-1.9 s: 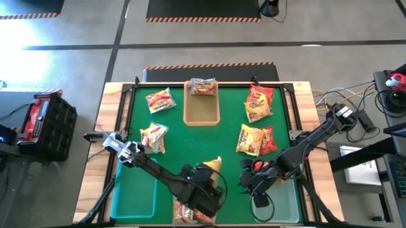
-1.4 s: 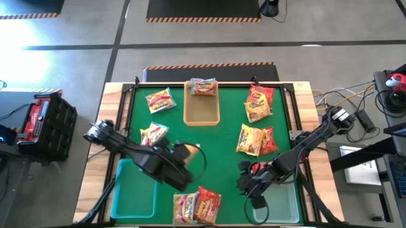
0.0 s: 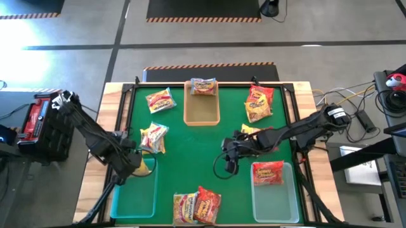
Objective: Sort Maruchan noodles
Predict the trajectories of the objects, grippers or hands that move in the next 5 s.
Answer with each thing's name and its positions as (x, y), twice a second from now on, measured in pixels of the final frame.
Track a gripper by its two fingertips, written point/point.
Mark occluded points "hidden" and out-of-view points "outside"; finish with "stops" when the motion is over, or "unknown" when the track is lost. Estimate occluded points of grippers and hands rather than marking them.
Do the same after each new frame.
blue-edged noodle packet: (155, 137) (155, 137) (155, 137) (155, 137) (155, 137) (159, 138) (166, 140) (173, 143) (180, 146) (183, 150) (185, 151)
yellow noodle packet: (152, 141) (152, 141) (152, 141) (152, 141) (153, 142) (156, 142) (164, 146) (173, 151) (182, 156) stops
robot's left gripper: (132, 168)/(132, 168) (132, 164)/(132, 166) (133, 164)/(133, 168) (142, 152)/(143, 156) (145, 130)/(146, 130) (152, 133)/(152, 133) (177, 138)/(177, 138) (168, 144)/(168, 144) (187, 149)/(187, 149) (188, 149)/(188, 149) (185, 153)/(185, 153)
robot's right gripper: (222, 157)/(224, 151) (222, 155)/(223, 149) (222, 153)/(223, 148) (218, 148)/(221, 143) (192, 137)/(195, 136) (188, 142)/(190, 141) (189, 142)/(192, 141) (189, 147)/(192, 146) (191, 143)/(194, 142) (199, 142)/(202, 141) (199, 144)/(202, 142)

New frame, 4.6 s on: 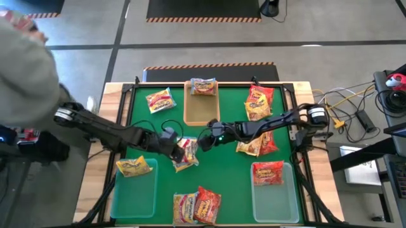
blue-edged noodle packet: (184, 151) (185, 151) (186, 150) (187, 149) (187, 149) (187, 149) (188, 149) (193, 138) (202, 109) (206, 92) (204, 92)
robot's left gripper: (183, 150)/(183, 150) (184, 154)/(184, 154) (186, 157)/(186, 157) (192, 159)/(192, 159) (192, 158)/(192, 158) (191, 158)/(191, 158) (191, 157)/(191, 157) (176, 145)/(176, 145) (174, 141)/(174, 141) (174, 133)/(174, 133) (173, 127)/(173, 127)
robot's right gripper: (198, 142)/(202, 140) (198, 144)/(202, 142) (197, 146)/(203, 144) (195, 148)/(201, 146) (193, 152)/(196, 146) (194, 154)/(195, 149) (195, 152)/(195, 152) (200, 143)/(200, 143) (210, 104)/(210, 104) (215, 94)/(215, 94) (213, 93)/(213, 93)

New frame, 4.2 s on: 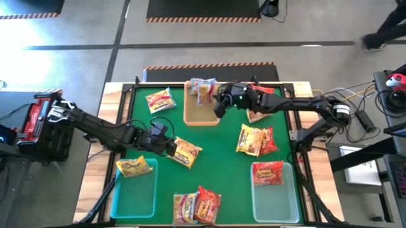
robot's left gripper: (175, 140)/(175, 140) (174, 130)/(174, 130) (173, 127)/(173, 127) (172, 127)/(172, 127) (172, 127)/(172, 127) (172, 127)/(172, 127) (173, 133)/(173, 133) (178, 150)/(178, 150) (184, 172)/(184, 172) (196, 197)/(196, 197) (203, 216)/(203, 216)
robot's right gripper: (214, 95)/(214, 94) (215, 94)/(215, 94) (214, 93)/(214, 93) (211, 91)/(211, 91) (210, 95)/(210, 94) (208, 93)/(209, 89) (209, 85)/(211, 81) (211, 123)/(213, 120) (207, 163)/(208, 159) (212, 189)/(212, 186) (216, 196)/(216, 193)

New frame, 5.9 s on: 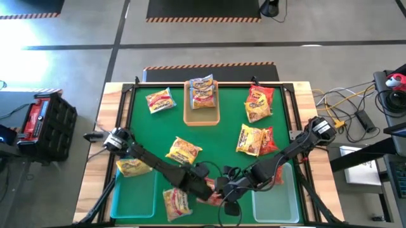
red noodle packet: (211, 193) (210, 192) (208, 192) (206, 190) (206, 188) (206, 187) (206, 185) (207, 184) (208, 182) (213, 178) (224, 177)
robot's left gripper: (204, 180)/(204, 180) (205, 200)/(205, 200) (203, 199)/(203, 199) (202, 193)/(202, 193) (202, 191)/(202, 191) (203, 189)/(203, 189) (204, 187)/(204, 187) (205, 185)/(205, 185) (206, 184)/(206, 184) (198, 176)/(198, 176) (196, 174)/(196, 174)
robot's right gripper: (218, 197)/(218, 194) (223, 193)/(223, 190) (220, 186)/(220, 183) (217, 190)/(219, 183) (213, 185)/(216, 177) (210, 184)/(213, 176) (210, 183)/(214, 176) (211, 182)/(214, 176) (213, 178)/(213, 177) (217, 172)/(217, 172) (223, 169)/(223, 169)

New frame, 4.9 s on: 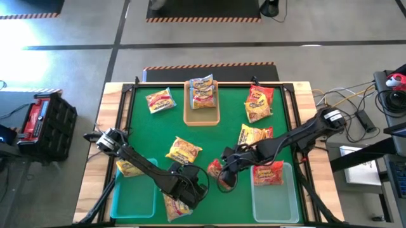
red noodle packet: (220, 175) (237, 184) (268, 185) (269, 182) (270, 189) stops
yellow noodle packet: (250, 140) (250, 140) (250, 140) (250, 140) (250, 140) (250, 140) (250, 140) (250, 140) (245, 140) (239, 141) (231, 139)
robot's left gripper: (197, 174)/(197, 174) (195, 173)/(195, 173) (190, 169)/(190, 169) (184, 163)/(184, 163) (193, 157)/(193, 157) (213, 148)/(213, 148) (213, 146)/(213, 146) (213, 145)/(213, 145) (212, 145)/(212, 145) (210, 147)/(210, 147) (209, 147)/(209, 147)
robot's right gripper: (222, 169)/(222, 169) (238, 178)/(238, 178) (271, 187)/(271, 187) (270, 180)/(269, 178) (266, 169)/(266, 164) (262, 142)/(263, 138) (252, 143)/(253, 139) (257, 144)/(257, 139) (244, 146)/(244, 142) (246, 145)/(246, 141) (240, 149)/(240, 145)

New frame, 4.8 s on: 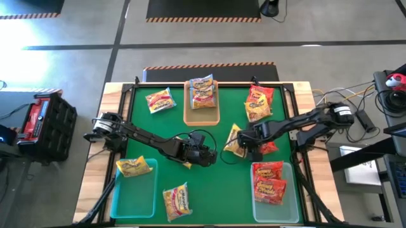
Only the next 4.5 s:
yellow noodle packet: (239, 141) (219, 136) (216, 136) (215, 137) (213, 139) (212, 139) (212, 139) (211, 140) stops
red noodle packet: (268, 173) (258, 171) stops
clear plastic bin: (275, 193) (269, 189) stops
robot's left gripper: (209, 147)/(209, 147) (209, 149)/(209, 149) (210, 145)/(210, 145) (210, 148)/(210, 148) (205, 151)/(205, 151) (204, 153)/(204, 153) stops
robot's right gripper: (248, 147)/(248, 143) (221, 149)/(222, 145) (228, 141)/(228, 137) (229, 131)/(230, 126) (226, 134)/(228, 129) (219, 132)/(222, 127) (218, 123)/(221, 119) (217, 135)/(219, 132) (216, 143)/(217, 140) (216, 143)/(217, 141)

